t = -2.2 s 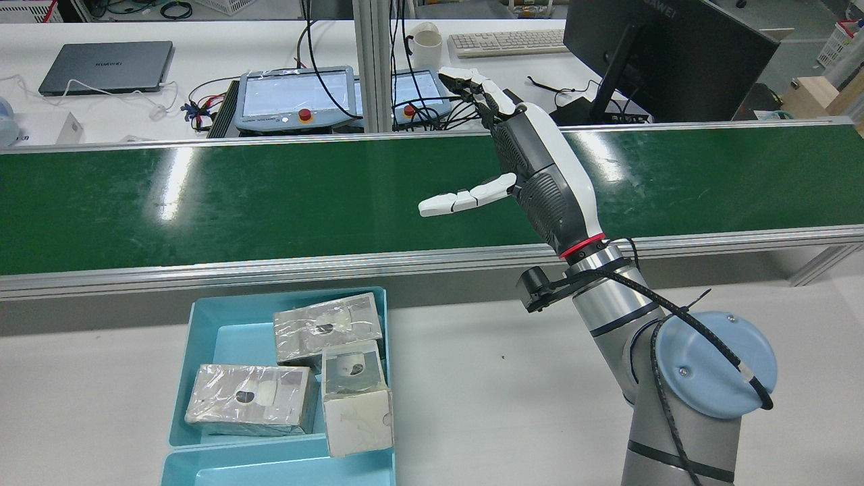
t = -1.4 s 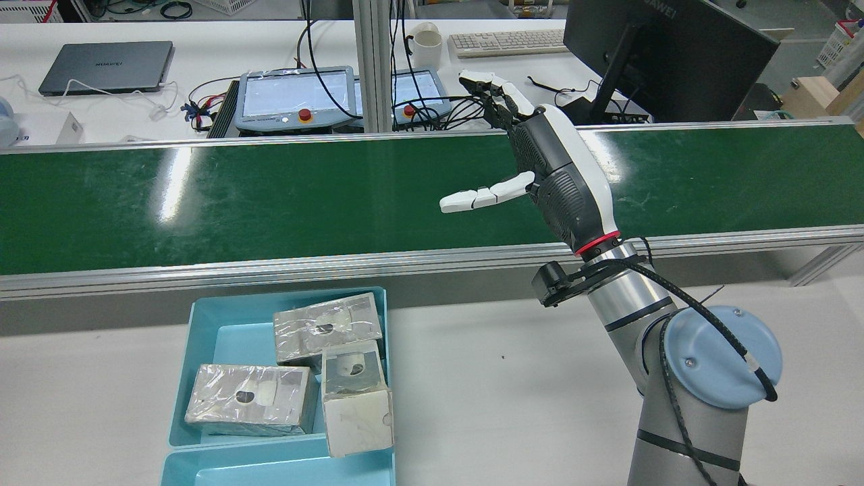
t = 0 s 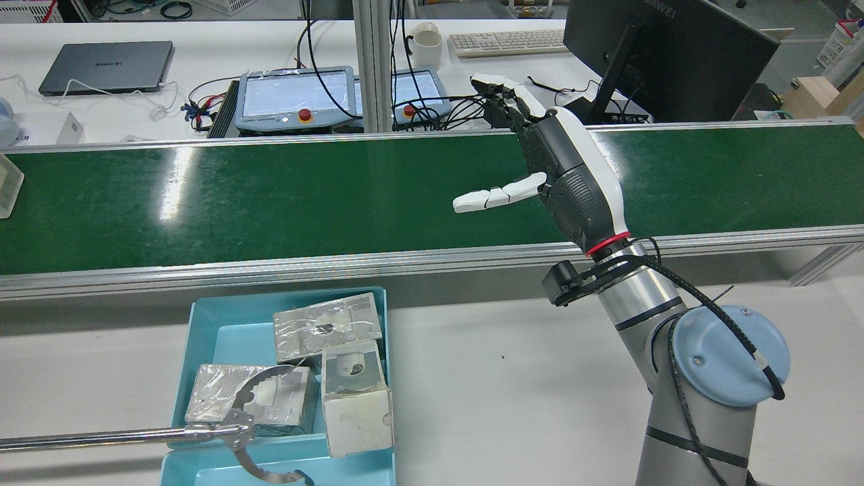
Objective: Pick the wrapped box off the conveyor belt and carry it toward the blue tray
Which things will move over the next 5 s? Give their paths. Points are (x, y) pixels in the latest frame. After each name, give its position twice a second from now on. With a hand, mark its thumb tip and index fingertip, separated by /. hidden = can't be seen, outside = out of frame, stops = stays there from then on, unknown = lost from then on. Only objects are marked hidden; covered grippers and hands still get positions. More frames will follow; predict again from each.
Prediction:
plastic-wrapped beige box: (0, 169) (10, 164) (26, 159) (51, 155) (81, 153) (117, 152) (151, 149) (186, 148) (221, 147) (256, 146) (289, 145)
plastic-wrapped white box: (356, 398) (141, 396) (5, 394) hidden hidden hidden hidden hidden hidden hidden hidden
five-fingered robot hand: (455, 205)/(473, 78) (463, 199)/(481, 72) (470, 193)/(488, 67) (485, 159)/(504, 37) (521, 120)/(540, 3) (540, 118)/(560, 1) (545, 125)/(561, 5) (531, 137)/(540, 45) (519, 136)/(523, 56) (509, 129)/(511, 46) (506, 132)/(508, 49)

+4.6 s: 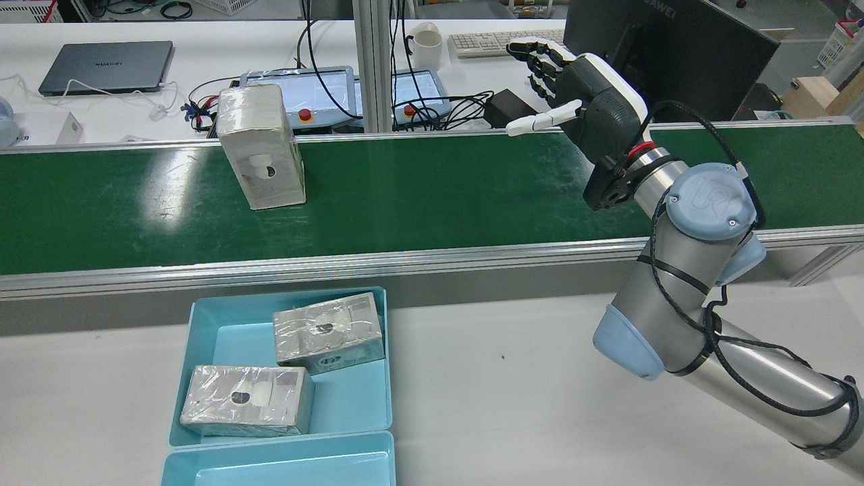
plastic-wrapped beige box: (261, 146) (293, 144) (326, 143) (359, 142) (392, 141) (424, 140) (453, 139) (481, 138) (501, 137) (480, 144) (449, 160)
five-fingered robot hand: (508, 128)/(509, 45) (506, 133)/(508, 49) (505, 137)/(507, 54) (503, 142)/(505, 60) (496, 154)/(497, 71) (493, 161)/(494, 78) (491, 164)/(492, 81) (485, 158)/(489, 80) (483, 150)/(495, 80) (464, 153)/(473, 71) (433, 170)/(441, 76)

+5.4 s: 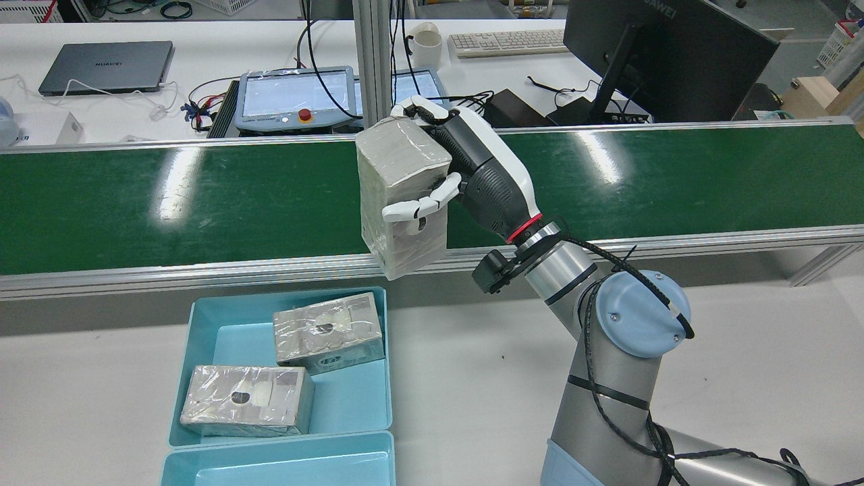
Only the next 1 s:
plastic-wrapped beige box: (404, 197) (356, 239) (334, 269)
five-fingered robot hand: (383, 213)/(393, 111) (338, 265)/(344, 152) (321, 302)/(301, 173)

